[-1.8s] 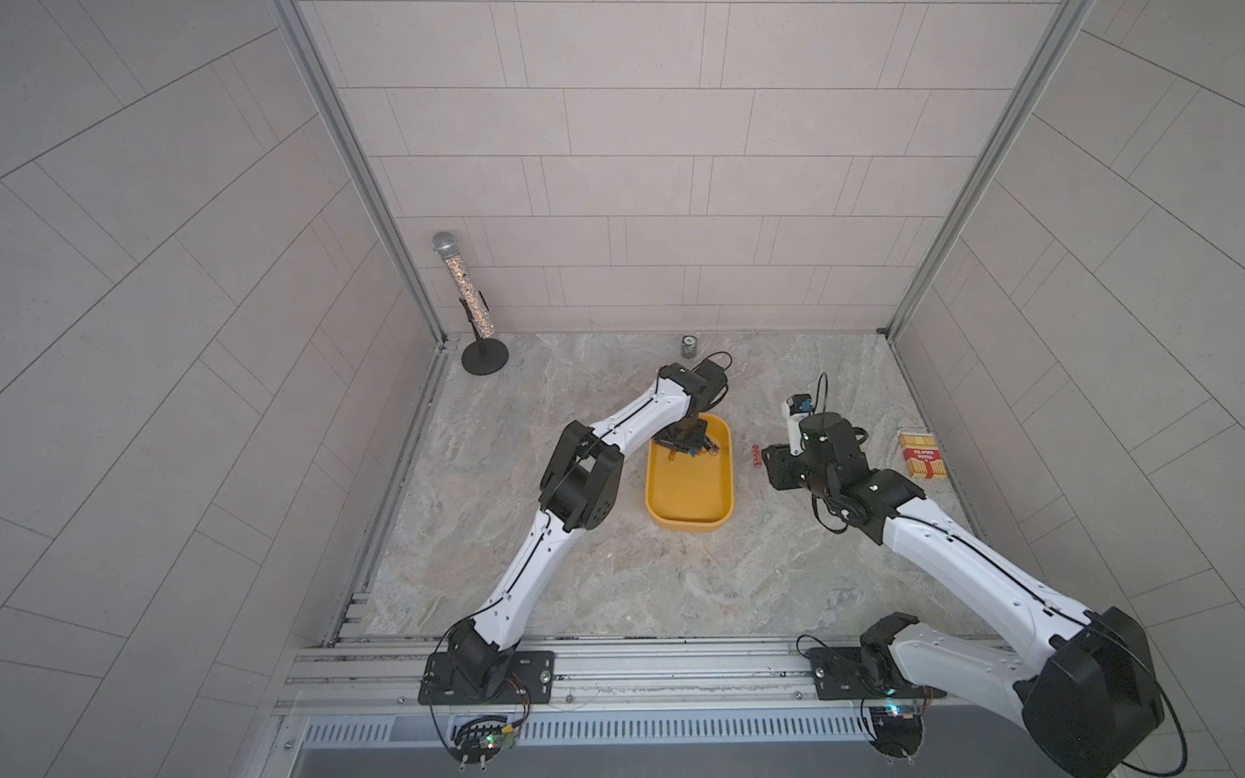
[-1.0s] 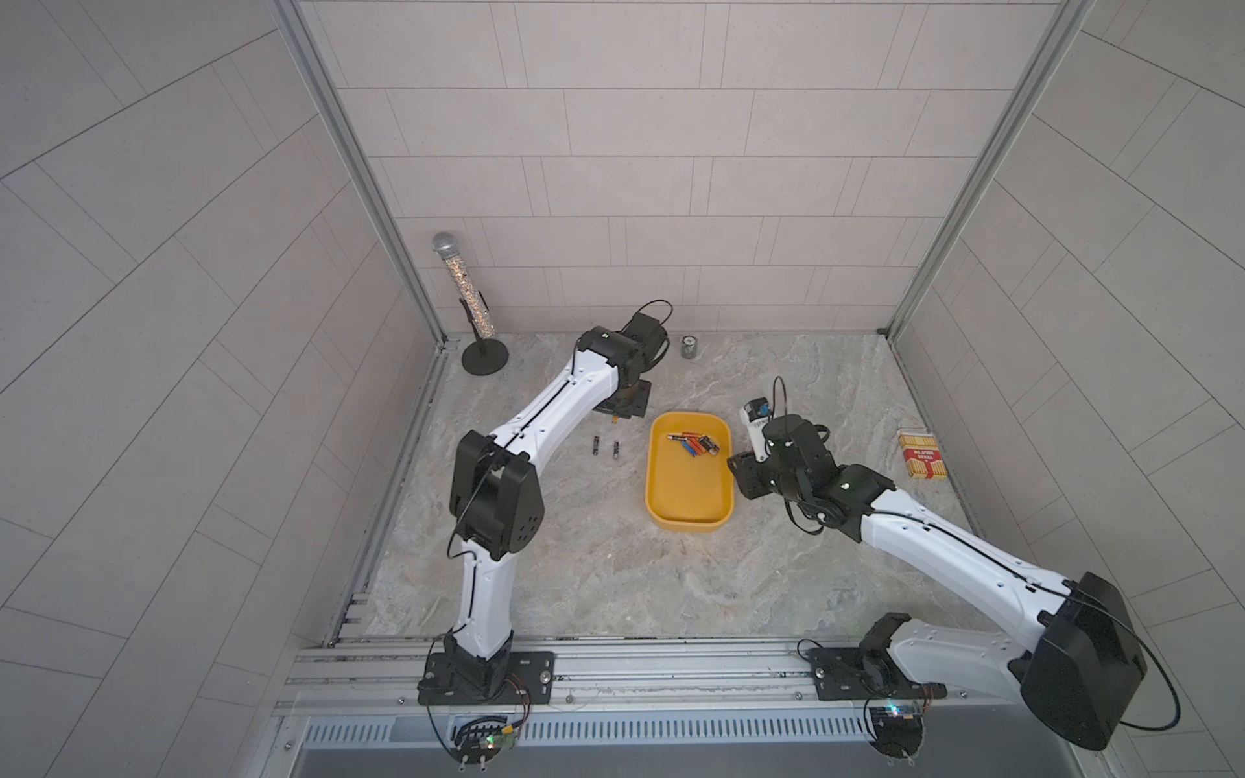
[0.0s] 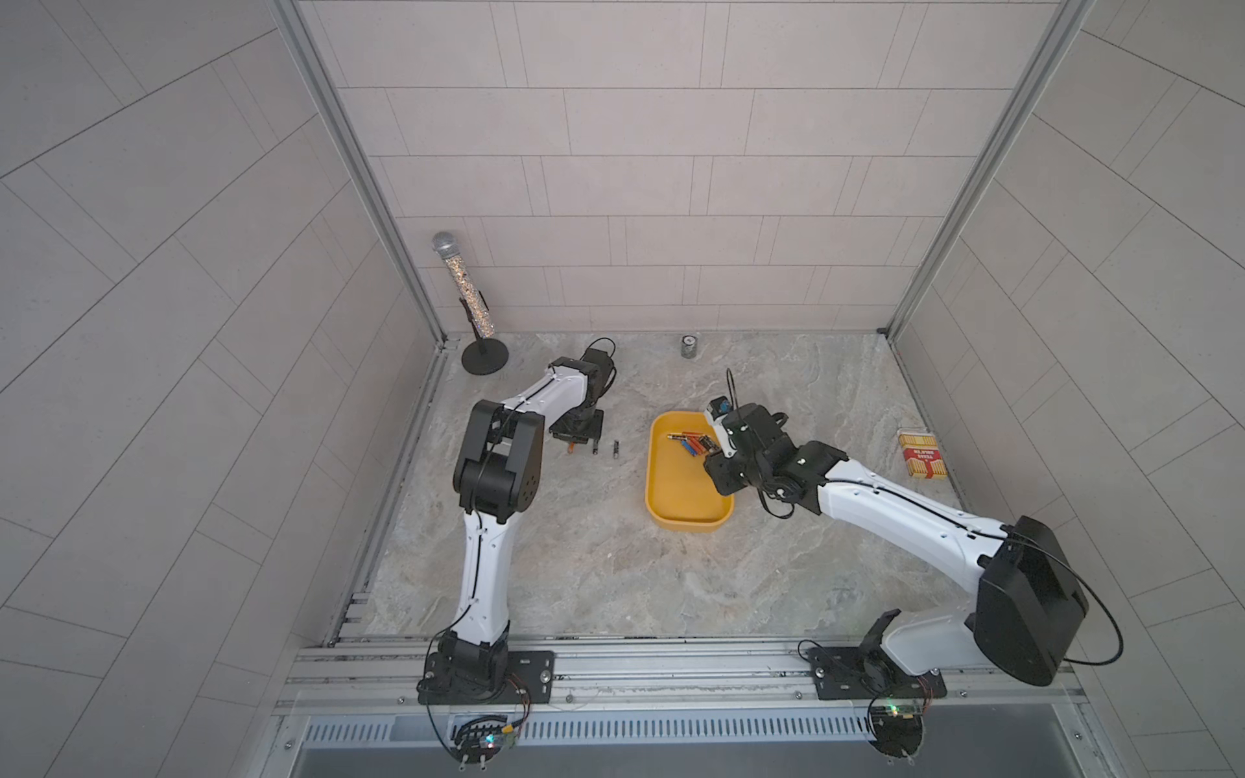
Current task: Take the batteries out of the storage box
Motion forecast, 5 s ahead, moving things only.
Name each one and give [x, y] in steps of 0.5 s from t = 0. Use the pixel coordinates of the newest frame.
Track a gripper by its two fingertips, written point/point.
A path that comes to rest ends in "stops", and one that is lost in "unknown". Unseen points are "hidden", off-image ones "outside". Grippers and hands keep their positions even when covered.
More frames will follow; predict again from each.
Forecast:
left gripper: [566, 442]/[576, 443] [563, 438]/[577, 440] [551, 420]/[564, 422] [556, 455]/[570, 457] [558, 453]/[572, 455] [562, 453]/[575, 455] [562, 455]/[576, 457] [562, 455]/[576, 457] [581, 461]/[595, 465] [632, 510]/[644, 515] [630, 501]/[642, 507]
right gripper: [714, 482]/[726, 477] [718, 471]/[730, 465] [689, 447]/[702, 443] [677, 453]/[691, 447] [679, 455]/[691, 449] [682, 450]/[694, 446] [683, 454]/[694, 450] [684, 455]/[693, 451] [717, 419]/[725, 417] [783, 442]/[791, 441] [794, 454]/[802, 454]

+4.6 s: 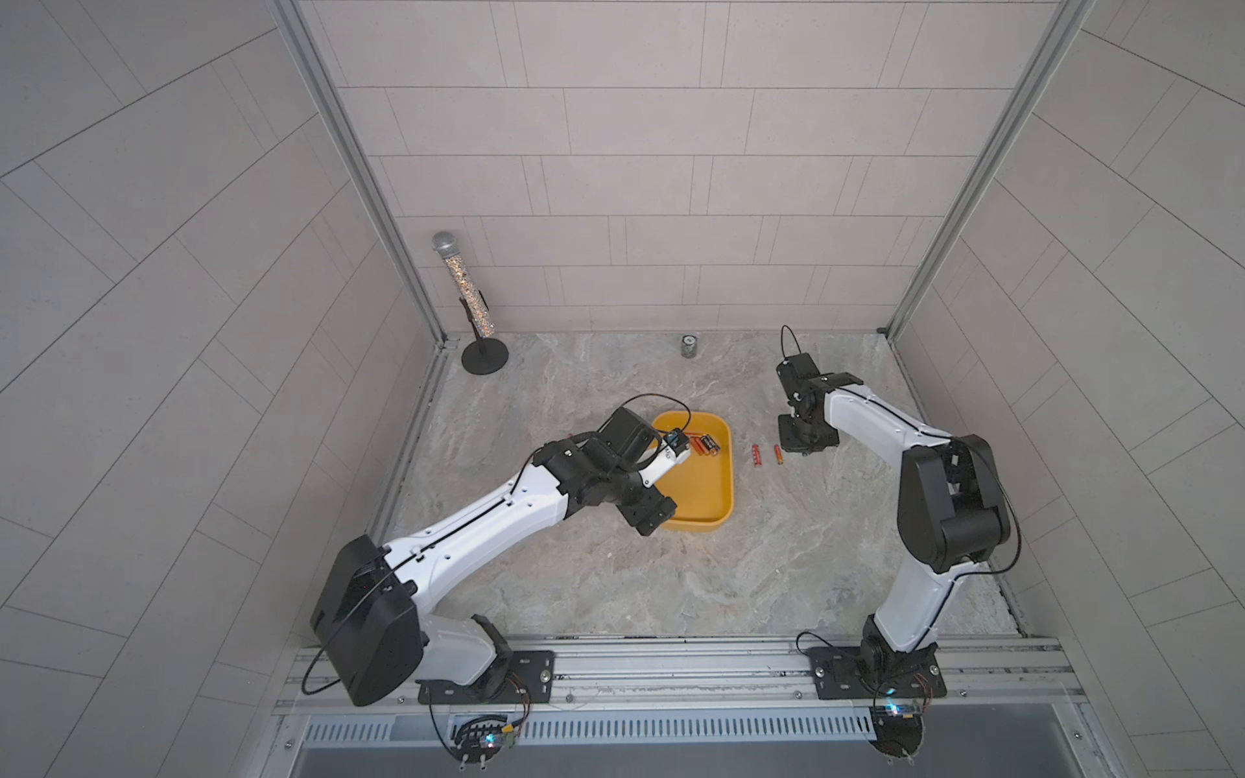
left gripper: [644, 521]/[656, 527] [626, 496]/[638, 502] [627, 495]/[639, 501] [623, 485]/[635, 491] [591, 452]/[600, 451] [561, 442]/[565, 429] stops
right gripper: [798, 449]/[805, 449] [794, 455]/[802, 455] [793, 454]/[803, 454] [795, 446]/[809, 446] [766, 422]/[780, 421] [689, 427]/[702, 423] [689, 438]/[703, 434] [690, 446]/[704, 442] [694, 453]/[706, 450] [693, 448]/[704, 444] [691, 441]/[704, 437]

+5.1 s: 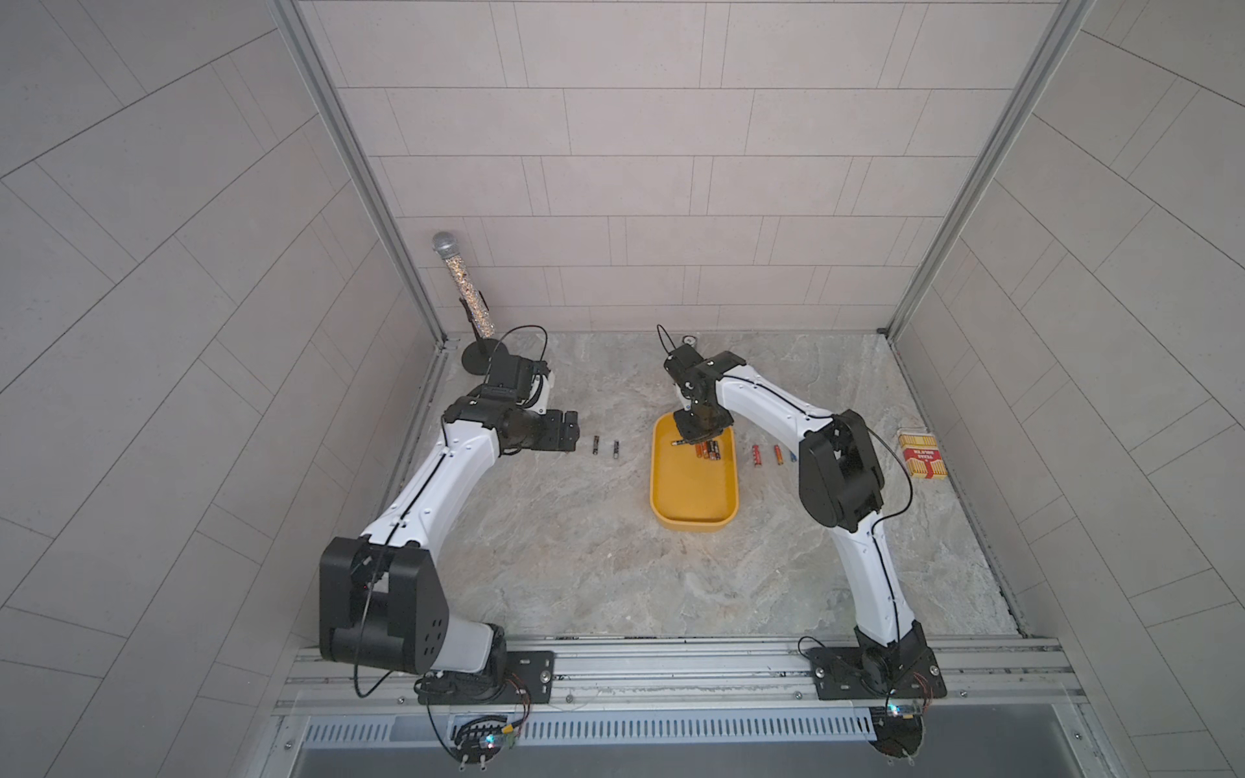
orange battery: [700, 449] [700, 449] [700, 449] hidden hidden hidden hidden hidden [759, 492] stops
left gripper: [566, 445]/[570, 432] [566, 446]/[570, 433] [566, 447]/[570, 434] [566, 447]/[570, 434] [614, 489]/[624, 491] [621, 494]/[632, 500] [617, 490]/[628, 496] [617, 486]/[629, 492] [621, 467]/[632, 473] [687, 442]/[696, 434] [681, 447]/[691, 440]
right gripper: [691, 440]/[704, 436] [692, 446]/[704, 442] [694, 449]/[704, 445] [701, 435]/[709, 433] [771, 474]/[779, 473] [768, 490]/[776, 490] [754, 494]/[763, 494] [754, 492]/[766, 492] [759, 482]/[770, 482] [780, 492]/[792, 488] [778, 490]/[790, 486]

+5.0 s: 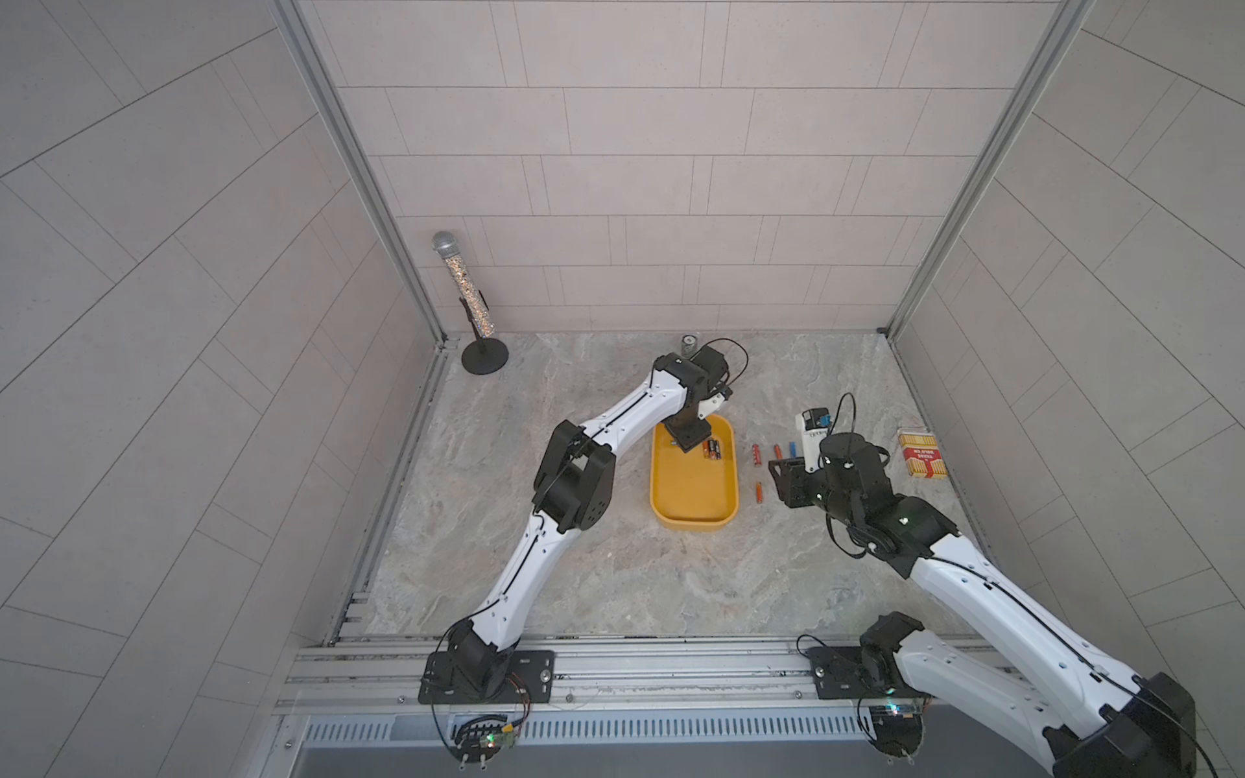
left gripper: [681, 447]/[691, 440] [681, 452]/[689, 444] [686, 453]/[692, 447] [647, 471]/[654, 469] [601, 492]/[609, 494] [606, 500]/[614, 501] [610, 496]/[620, 497] [608, 487]/[622, 489] [594, 463]/[608, 465] [565, 467]/[579, 470] [544, 477]/[557, 480]
right gripper: [778, 490]/[790, 486] [780, 490]/[791, 486] [782, 490]/[793, 486] [777, 493]/[788, 489] [770, 496]/[782, 492] [761, 502]/[772, 498] [759, 499]/[771, 496] [742, 483]/[754, 480] [715, 467]/[726, 465] stops

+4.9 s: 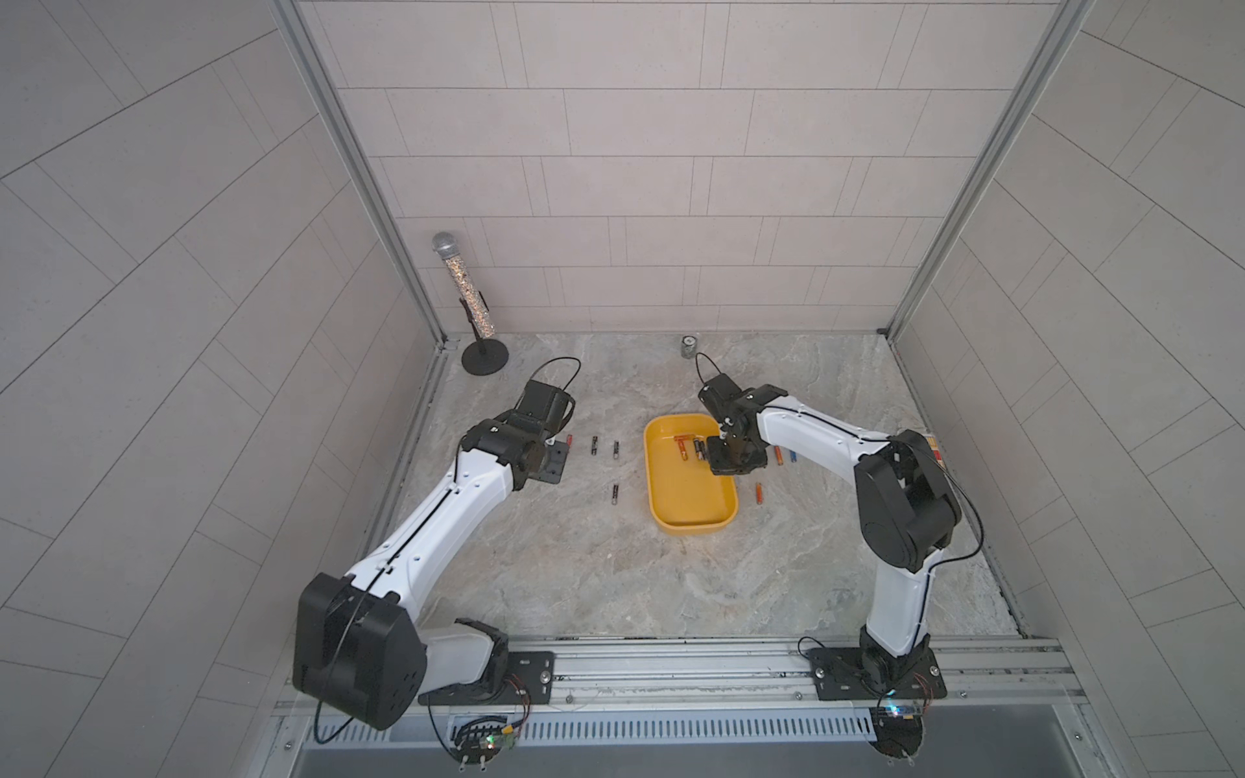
left gripper: [543, 477]/[556, 480] [549, 477]/[562, 481] [564, 478]/[578, 482] [582, 494]/[595, 499] [593, 503]/[605, 509] [593, 502]/[605, 508] [600, 497]/[611, 503] [626, 486]/[638, 491] [650, 484]/[662, 490] stops
right gripper: [714, 467]/[726, 467] [716, 462]/[727, 462] [714, 438]/[726, 438] [686, 436]/[699, 434] [672, 439]/[685, 435] [677, 447]/[690, 443] [696, 438]/[705, 435] [748, 438]/[756, 437] [782, 481]/[790, 481] [777, 491]/[785, 491] [782, 494]/[790, 494]

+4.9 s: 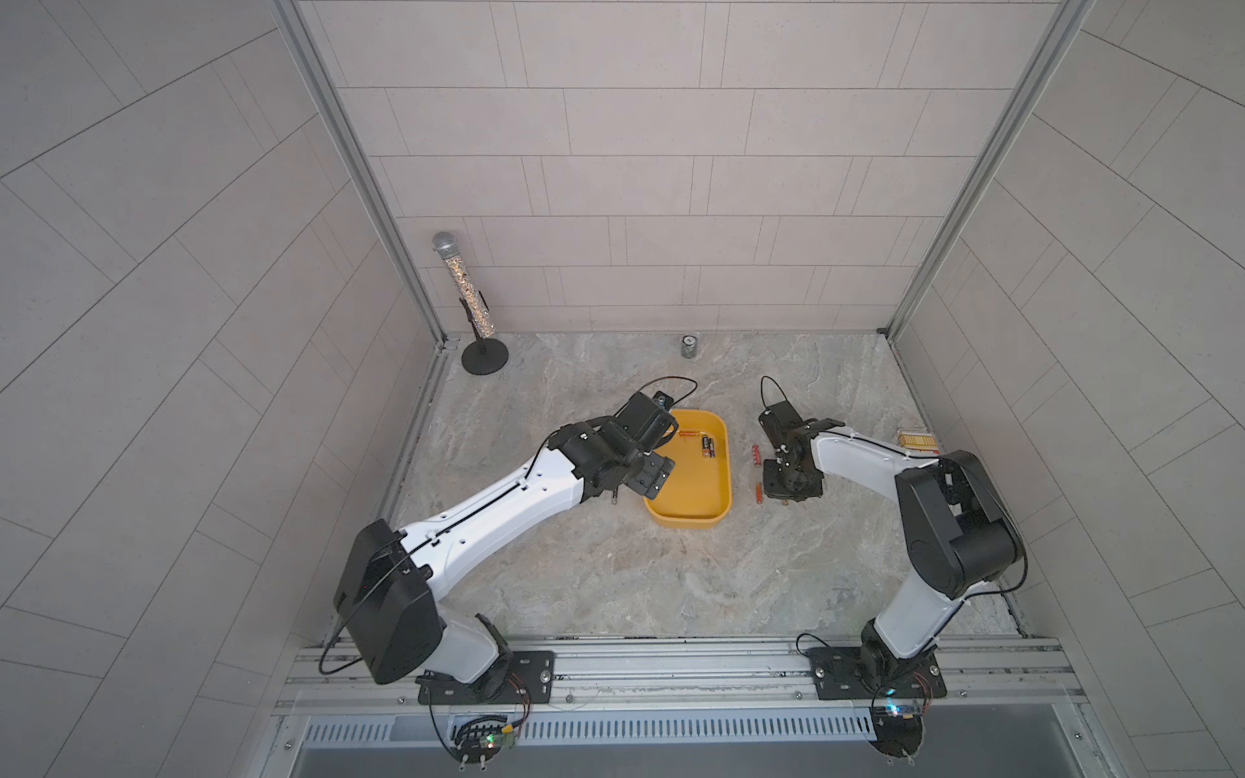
left gripper: [644, 488]/[656, 494] [642, 486]/[654, 492] [672, 453]/[683, 459] [698, 437]/[710, 442] [699, 448]/[711, 452] stops
right gripper: [782, 494]/[790, 494] [780, 494]/[792, 494] [791, 484]/[803, 484] [811, 479]/[822, 481] stops

